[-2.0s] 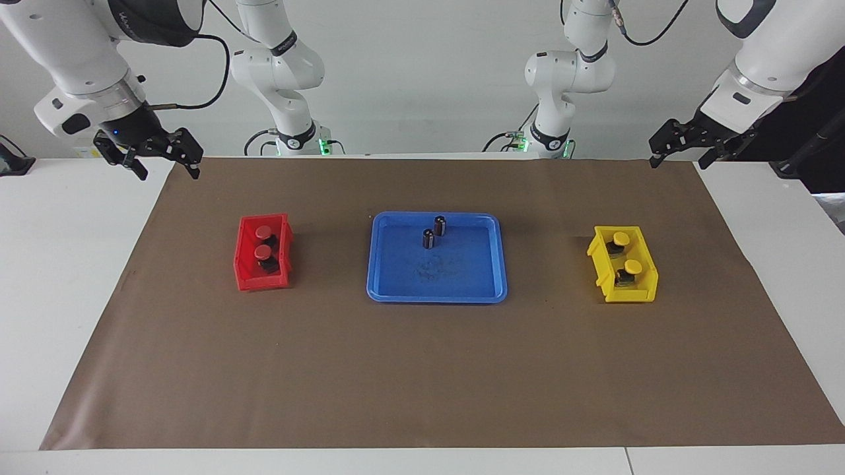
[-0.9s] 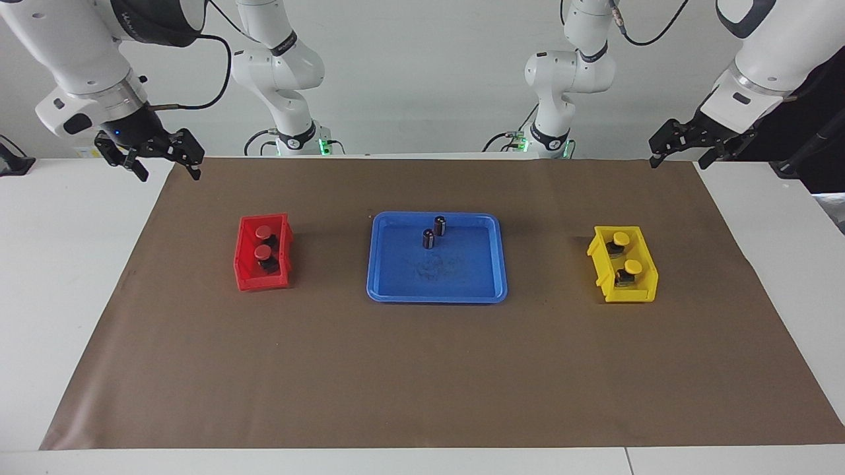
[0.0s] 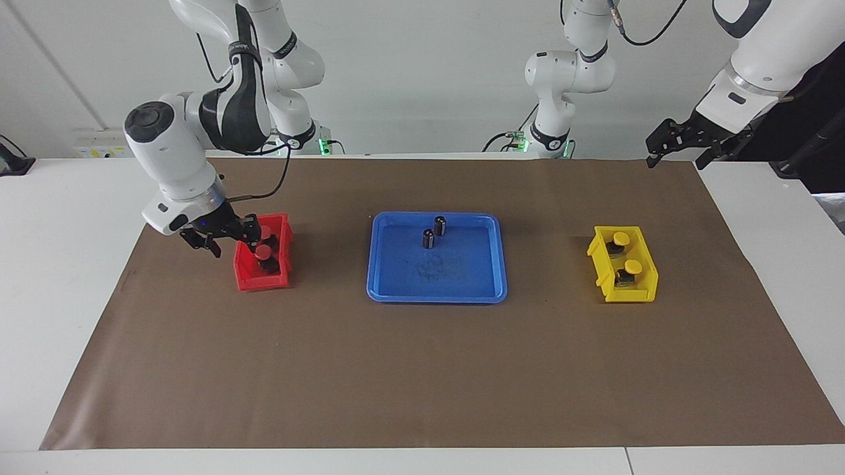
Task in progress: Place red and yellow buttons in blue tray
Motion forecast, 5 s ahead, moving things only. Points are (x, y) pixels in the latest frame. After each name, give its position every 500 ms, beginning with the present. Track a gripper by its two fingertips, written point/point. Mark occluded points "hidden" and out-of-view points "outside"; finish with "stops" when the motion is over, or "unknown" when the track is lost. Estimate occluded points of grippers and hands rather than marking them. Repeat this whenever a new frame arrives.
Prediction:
red push button: (265, 259) (265, 259) (265, 259) (265, 259) (265, 259) (258, 248) (290, 241) (387, 249) (425, 259) (433, 265) (433, 264)
robot's left gripper: (653, 164)/(699, 165) (657, 168)/(703, 169) (651, 187)/(696, 188) (648, 183)/(692, 183) (652, 175)/(696, 174) (651, 177)/(695, 175) (654, 203)/(696, 200) (636, 253)/(665, 251) (631, 271)/(657, 268) (625, 272)/(650, 269) (625, 272)/(640, 270)
robot's right gripper: (219, 254)/(252, 251) (237, 263)/(266, 259) (245, 263)/(272, 259) (248, 260)/(274, 256) (252, 258)/(272, 256) (245, 249)/(263, 247) (278, 237)/(298, 236) (399, 244)/(417, 245) (422, 257)/(439, 257) (422, 262)/(442, 263) (371, 254)/(413, 257)

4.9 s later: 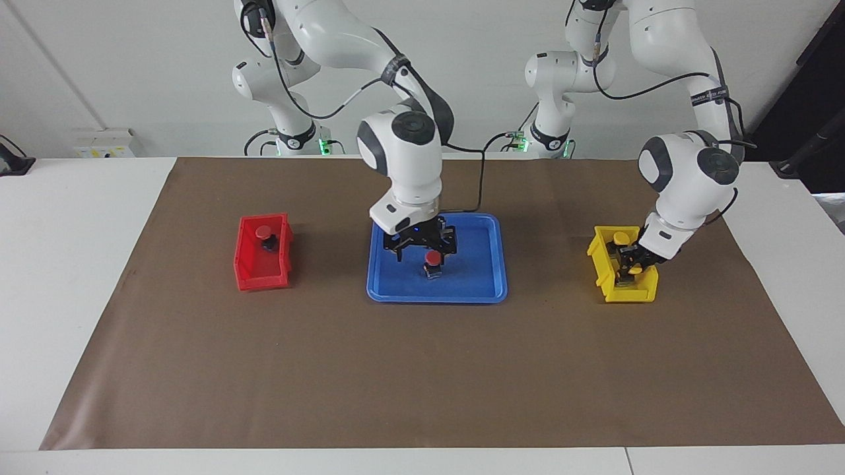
red push button: (267, 237) (267, 237) (267, 237) (267, 237) (267, 237) (267, 237) (266, 237) (258, 235) (325, 240) (373, 256) (395, 267)
yellow push button: (629, 272) (650, 242) (538, 250) (488, 259) (465, 265) stops
robot's left gripper: (625, 272)/(640, 271) (655, 235)/(672, 233) (531, 248)/(548, 244) (475, 259)/(490, 255) (457, 266)/(471, 262) (449, 260)/(479, 251) (547, 247)/(582, 239) (633, 249)/(664, 245) (623, 246)/(644, 244) (617, 246)/(638, 244) (615, 247)/(636, 245)
robot's right gripper: (401, 260)/(440, 263) (249, 227)/(293, 225) (238, 227)/(272, 223) (249, 232)/(276, 230) (248, 239)/(273, 237) (250, 239)/(275, 236) (253, 238)/(274, 235) (249, 235)/(266, 233) (291, 235)/(310, 233) (373, 252)/(390, 251) (389, 266)/(405, 265)

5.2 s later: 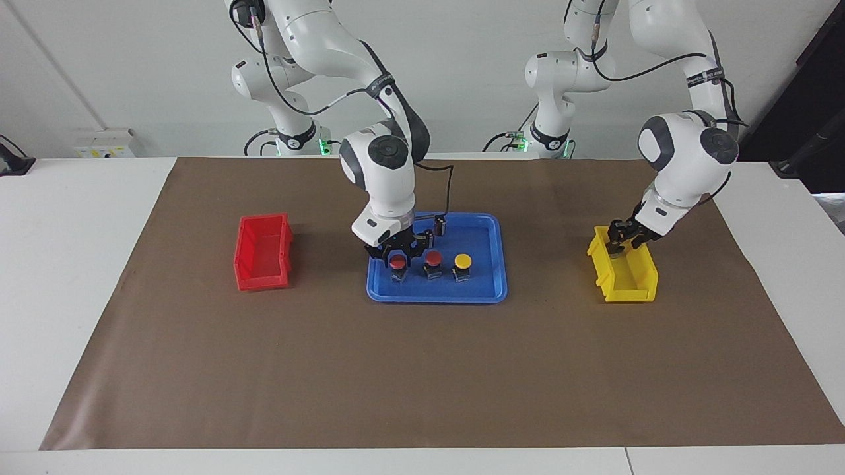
yellow push button: (618, 244) (618, 244) (618, 244) (618, 244) (627, 234) (528, 250) (487, 259) (486, 266) stops
robot's left gripper: (614, 248)/(634, 247) (612, 248)/(633, 247) (613, 247)/(633, 246) (617, 248)/(631, 247) (632, 234)/(649, 232) (526, 251)/(542, 247) (482, 260)/(496, 255) (481, 269)/(495, 264) (478, 270)/(500, 262) (530, 244)/(567, 233) (649, 195)/(692, 192)
robot's right gripper: (387, 266)/(407, 265) (306, 244)/(350, 249) (195, 187)/(243, 190) (132, 171)/(181, 173) stops

